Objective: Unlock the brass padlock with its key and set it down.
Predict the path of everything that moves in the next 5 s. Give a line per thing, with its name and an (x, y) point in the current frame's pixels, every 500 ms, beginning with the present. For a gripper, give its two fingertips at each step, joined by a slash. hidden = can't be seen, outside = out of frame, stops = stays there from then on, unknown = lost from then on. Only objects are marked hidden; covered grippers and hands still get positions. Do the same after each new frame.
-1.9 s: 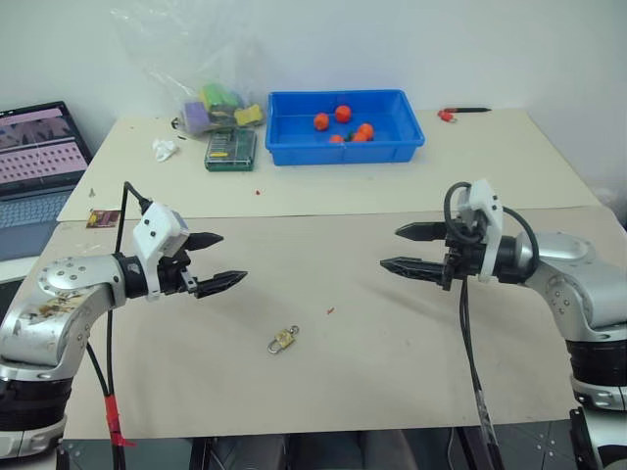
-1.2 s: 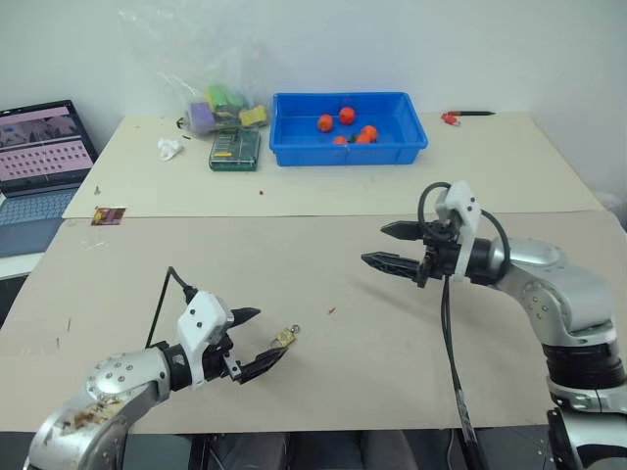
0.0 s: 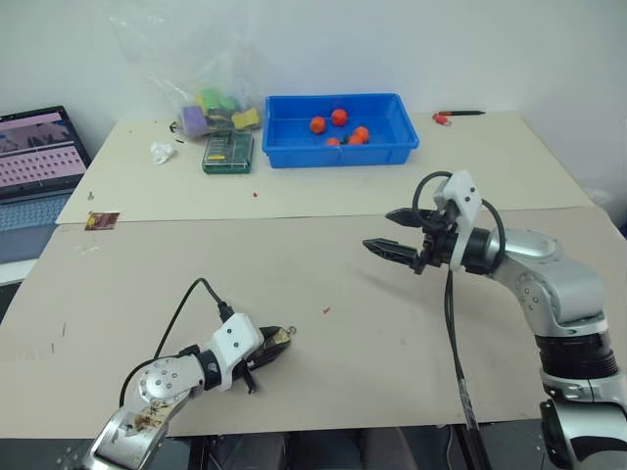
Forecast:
brass padlock: (277, 341) (258, 266) (274, 244) (304, 248) (305, 249) (308, 247) (308, 242) (308, 240) (312, 242) (313, 240) (314, 237)
small silver key: (291, 331) (275, 259) (293, 238) (322, 242) (323, 242) (326, 240) (328, 237) (328, 234) (331, 237) stops
left gripper: (282, 328)/(291, 341) (267, 254)/(271, 267) (286, 232)/(288, 246) (316, 234)/(318, 249) (317, 234)/(319, 250) (320, 234)/(322, 250) (320, 229)/(322, 245) (320, 227)/(322, 242) (323, 229)/(325, 244) (325, 228)/(327, 242) (327, 226)/(327, 238)
right gripper: (385, 215)/(362, 242) (340, 220)/(325, 243) (315, 217)/(304, 242) (318, 232)/(313, 241) (317, 235)/(315, 241) (325, 233)/(322, 242) (328, 235)/(325, 241) (329, 236)/(326, 240) (331, 237)/(329, 241) (332, 235)/(330, 239) (333, 233)/(332, 236)

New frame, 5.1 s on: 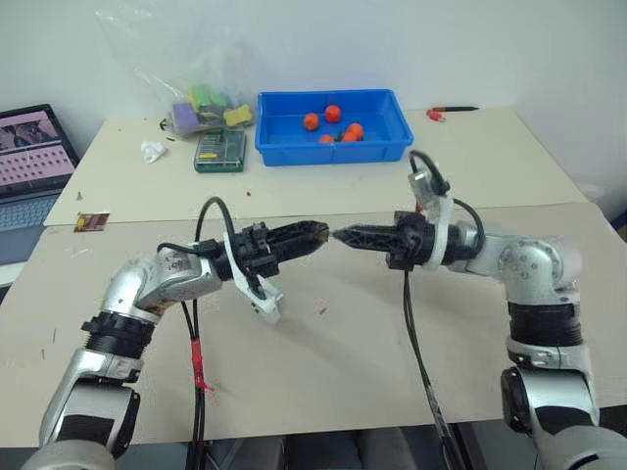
brass padlock: (315, 236) (317, 233) (322, 243) (329, 240) (331, 240) (337, 238) (341, 245) (344, 243) (342, 239) (339, 244) (348, 248)
small silver key: (334, 233) (338, 227) (343, 238) (350, 235) (352, 235) (359, 237) (363, 244) (366, 242) (363, 239) (358, 246) (367, 250)
left gripper: (327, 225)/(327, 237) (329, 220)/(332, 237) (336, 231)/(338, 249) (345, 227)/(344, 247) (346, 226)/(346, 246) (300, 216)/(312, 261) (310, 232)/(317, 243) (326, 238)/(327, 241) (334, 239)/(335, 242) (343, 232)/(345, 236) (327, 211)/(329, 214)
right gripper: (333, 232)/(332, 235) (328, 245)/(325, 250) (344, 230)/(338, 239) (339, 232)/(335, 242) (340, 233)/(338, 239) (346, 235)/(344, 240) (352, 242)/(349, 247) (354, 241)/(351, 246) (352, 238)/(350, 243) (346, 243)/(343, 248) (358, 248)/(356, 253)

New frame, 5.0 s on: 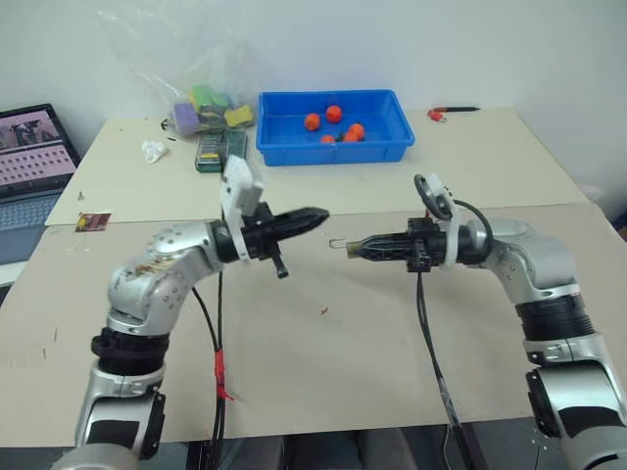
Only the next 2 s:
brass padlock: (348, 248) (355, 290) (343, 300) (341, 299) (337, 299)
small silver key: (367, 250) (375, 291) (361, 301) (358, 303) (354, 302)
left gripper: (327, 211)/(329, 214) (288, 208)/(302, 265) (296, 228)/(311, 281) (289, 222)/(307, 270) (275, 217)/(294, 261)
right gripper: (358, 248)/(356, 253) (363, 290)/(362, 294) (366, 290)/(363, 295) (399, 259)/(393, 278) (406, 229)/(399, 265)

